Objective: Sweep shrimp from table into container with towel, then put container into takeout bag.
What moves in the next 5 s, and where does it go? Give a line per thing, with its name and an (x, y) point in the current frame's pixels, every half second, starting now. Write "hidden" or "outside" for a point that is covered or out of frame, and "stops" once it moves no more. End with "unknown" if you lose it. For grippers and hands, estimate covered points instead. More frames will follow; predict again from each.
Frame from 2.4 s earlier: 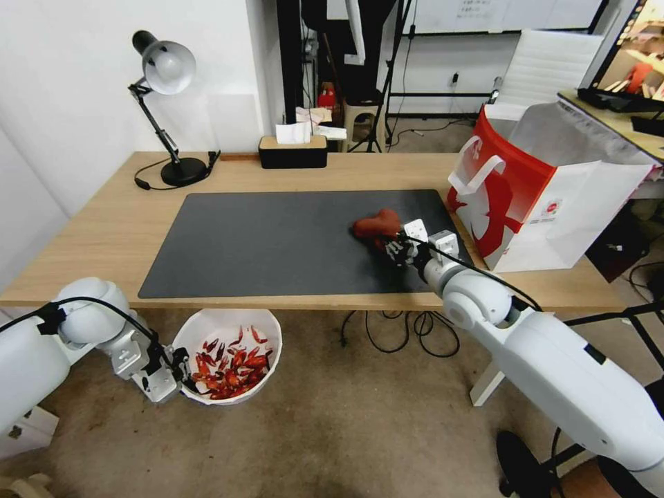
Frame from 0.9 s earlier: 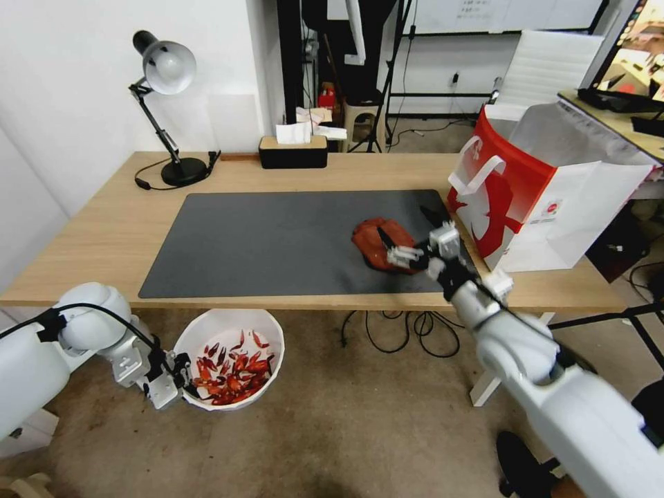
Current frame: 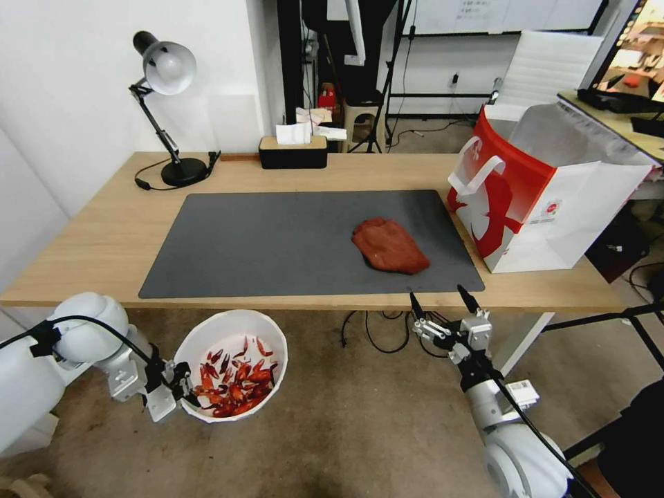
white container of shrimp: (231, 365) (224, 375) (217, 384) (201, 382) (208, 314) (209, 276) (223, 257) (248, 241) (275, 225) (321, 198) (376, 166)
robot's left gripper: (193, 399) (192, 402) (176, 418) (162, 420) (176, 350) (187, 324) (205, 306) (230, 296) (263, 282) (295, 254) (360, 217)
robot's right gripper: (440, 298) (443, 311) stops

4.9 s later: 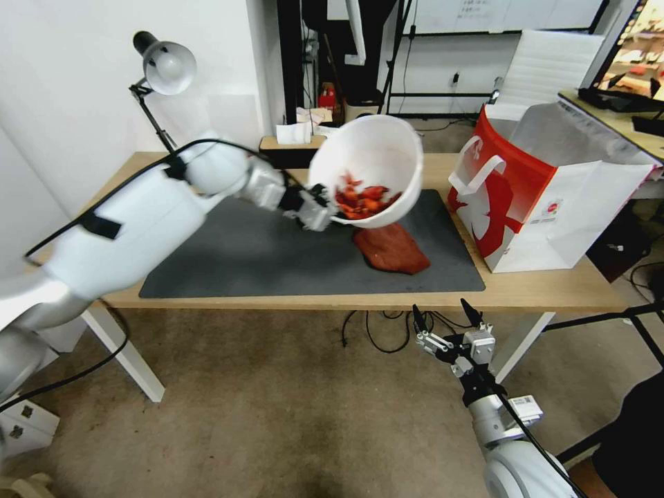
white container of shrimp: (366, 171) (414, 147) (458, 99) (485, 75) (528, 62) (546, 74) (564, 87) (578, 98) (572, 107) (566, 116) (552, 128)
red and white takeout bag: (544, 187) (544, 187) (544, 187) (544, 187) (543, 187) (543, 187) (542, 188) (541, 188) (538, 189) (535, 190) (529, 189)
robot's left gripper: (349, 220) (382, 198) (428, 149) (445, 128) (494, 124) (516, 177) (541, 130) (537, 163) (536, 165) (520, 173) (501, 175)

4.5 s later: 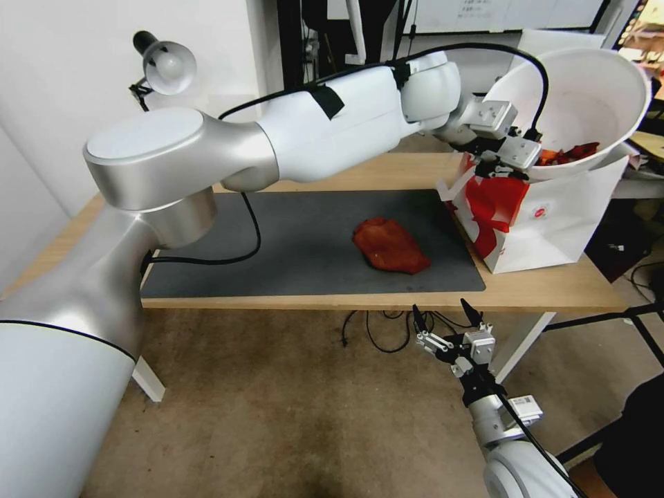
white container of shrimp: (566, 116) (552, 128) (545, 137) (533, 160) (522, 174) hidden hidden hidden hidden hidden hidden
red and white takeout bag: (535, 190) (529, 189) (526, 189) (523, 188) (521, 188) (536, 188) stops
robot's left gripper: (520, 173) (501, 175) (493, 182) (498, 181) (536, 154) (559, 161) (434, 209) (337, 188) (256, 220) (219, 279) (213, 329)

